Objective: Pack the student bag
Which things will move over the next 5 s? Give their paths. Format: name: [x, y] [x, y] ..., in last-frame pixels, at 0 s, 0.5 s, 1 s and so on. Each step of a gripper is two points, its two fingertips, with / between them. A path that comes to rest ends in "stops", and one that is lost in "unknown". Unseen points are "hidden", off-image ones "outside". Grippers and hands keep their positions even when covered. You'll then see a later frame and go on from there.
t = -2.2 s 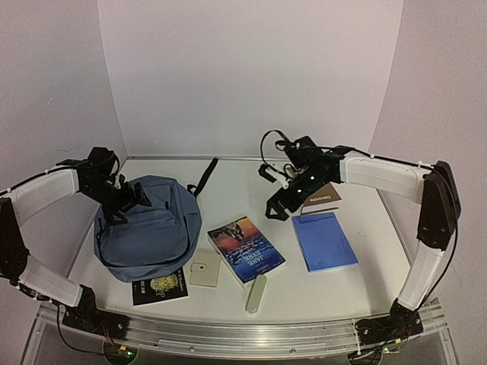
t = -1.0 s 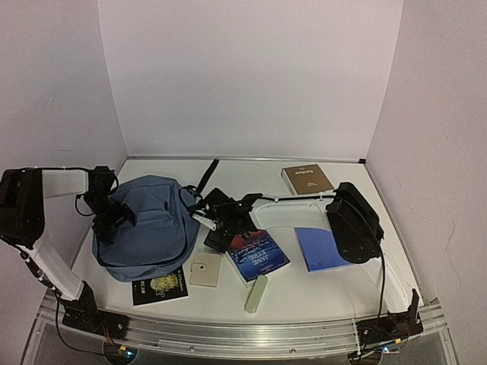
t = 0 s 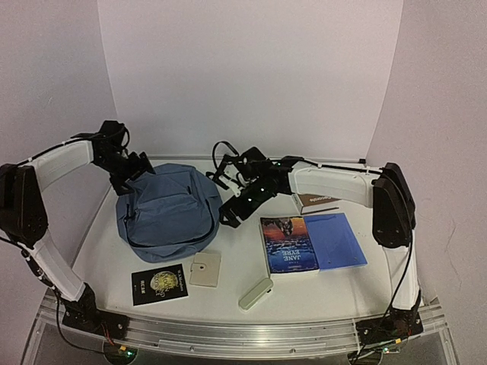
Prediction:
blue backpack: [169, 213] [177, 207] [186, 200] [190, 199] [195, 198] [195, 198] [196, 199] stops
robot's left gripper: [134, 191]/[154, 174] [120, 224]/[135, 212] [154, 224]/[160, 218] [154, 204]/[168, 188] [143, 214]/[157, 196] [149, 212]/[159, 201] [158, 224]/[159, 222] [160, 226]/[161, 225] stops
robot's right gripper: [221, 222]/[240, 204] [205, 236]/[224, 224] [239, 199]/[257, 190] [223, 187]/[241, 179] [174, 206]/[186, 201] [192, 232]/[197, 229] [200, 239]/[206, 234] [185, 221]/[193, 217] [188, 230]/[194, 227] [186, 226]/[192, 224] [187, 222]/[190, 221]

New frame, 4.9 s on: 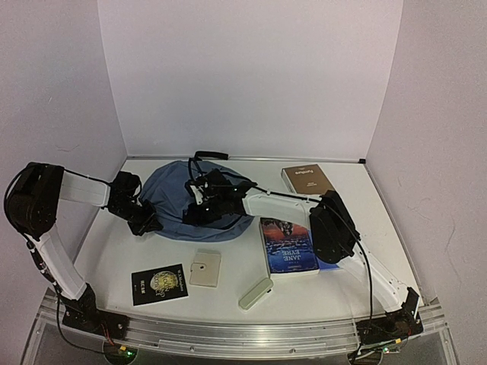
robot's left gripper: [161, 227]/[162, 226] [161, 227]/[161, 227] [155, 227]/[155, 227] [148, 216]/[161, 205] [160, 218]/[175, 205] [170, 230]/[178, 222] [157, 224]/[157, 224] [158, 210]/[173, 198] [179, 203]/[194, 206] [198, 216]/[209, 231] [199, 224]/[200, 225]
robot's right gripper: [187, 221]/[190, 221] [190, 223]/[190, 223] [200, 218]/[200, 218] [204, 219]/[204, 219] [199, 213]/[199, 213] [199, 221]/[199, 221] [216, 222]/[216, 222] [218, 217]/[218, 217] [215, 215]/[215, 215] [215, 217]/[215, 217] [218, 218]/[218, 218]

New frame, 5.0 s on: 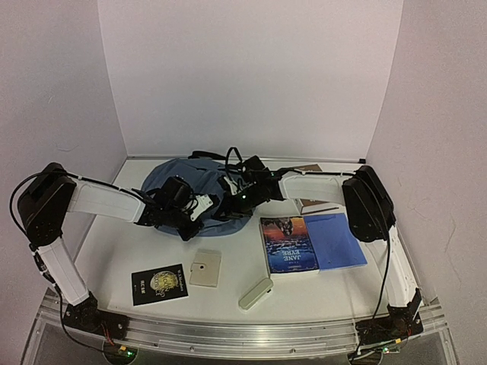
blue backpack: [198, 198] [194, 197] [193, 198] [193, 201] [192, 201] [191, 202] [194, 203] [195, 204] [194, 204] [193, 208] [194, 215]
robot's left gripper: [200, 224]/[201, 226] [190, 224]/[190, 224] [173, 209]/[183, 221] [196, 209]/[208, 229] [201, 230]/[201, 231] [192, 219]/[193, 219] [184, 219]/[191, 228] [202, 220]/[214, 237] [208, 222]/[209, 223] [196, 217]/[196, 217] [187, 222]/[193, 232]
robot's right gripper: [217, 217]/[217, 217] [244, 206]/[244, 206] [236, 213]/[236, 213] [223, 214]/[223, 214] [229, 213]/[229, 213] [246, 205]/[246, 205] [238, 213]/[238, 213] [231, 205]/[231, 205] [235, 200]/[235, 200] [248, 188]/[248, 188] [245, 198]/[245, 198]

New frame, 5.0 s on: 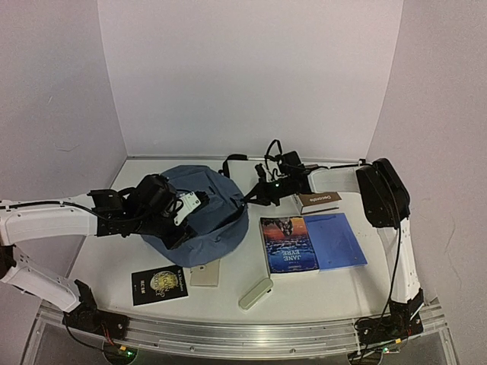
blue backpack: [194, 216] [192, 217] [190, 217] [190, 217] [186, 219] [184, 220] [187, 218] [200, 210] [196, 202] stops
robot's left gripper: [186, 221]/[195, 234] [211, 209]/[228, 225] [218, 212]/[233, 222] [223, 214]/[233, 220] [217, 208]/[218, 209] [207, 214]/[208, 214] [205, 202]/[206, 203] [227, 172]/[227, 173] [194, 165]/[203, 164] [180, 175]/[198, 171] [205, 203]/[224, 205]
robot's right gripper: [246, 200]/[246, 200] [240, 201]/[240, 201] [238, 202]/[238, 202] [237, 200]/[237, 200] [232, 196]/[232, 196] [227, 199]/[227, 199] [233, 192]/[233, 192] [265, 177]/[282, 180] [239, 199]/[259, 203] [235, 208]/[256, 213] [232, 208]/[251, 214]

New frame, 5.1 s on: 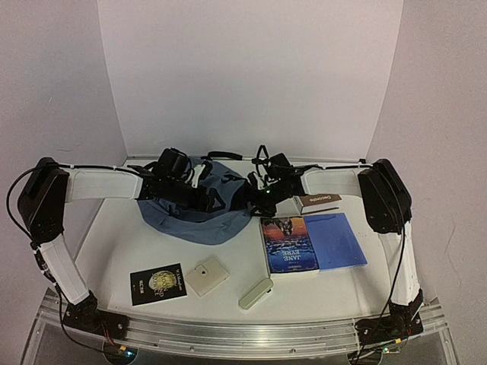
robot's left gripper: [205, 204]/[223, 205] [203, 209]/[219, 215] [209, 215]/[227, 225] [215, 216]/[227, 222] [215, 212]/[215, 212] [171, 169]/[171, 169] [158, 197]/[159, 197] [170, 179]/[170, 179] [164, 163]/[165, 163] [161, 190]/[170, 188] [161, 166]/[178, 161]
robot's right gripper: [232, 208]/[251, 214] [232, 210]/[247, 215] [229, 210]/[242, 216] [229, 211]/[240, 217] [233, 215]/[240, 218] [248, 217]/[248, 217] [254, 206]/[254, 206] [256, 201]/[256, 201] [258, 202]/[258, 202] [257, 202]/[258, 202] [250, 205]/[261, 201]

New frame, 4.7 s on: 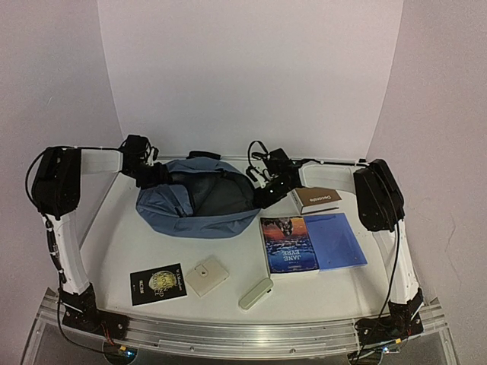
robot's left gripper: [158, 183]/[172, 179] [174, 171]/[196, 168] [166, 189]/[176, 186] [167, 180]/[167, 180] [164, 200]/[169, 198] [149, 177]/[170, 168] [175, 166]/[199, 162] [246, 186]/[267, 182] [269, 195]/[291, 190] [268, 198]/[289, 194] [266, 199]/[288, 196]
robot's right gripper: [255, 204]/[259, 202] [246, 203]/[260, 199] [260, 199]/[260, 199] [268, 197]/[269, 197] [260, 196]/[272, 191] [279, 162]/[298, 162] [325, 178]/[341, 182] [321, 186]/[334, 189] [319, 190]/[328, 194] [337, 184]/[349, 189] [332, 192]/[338, 197]

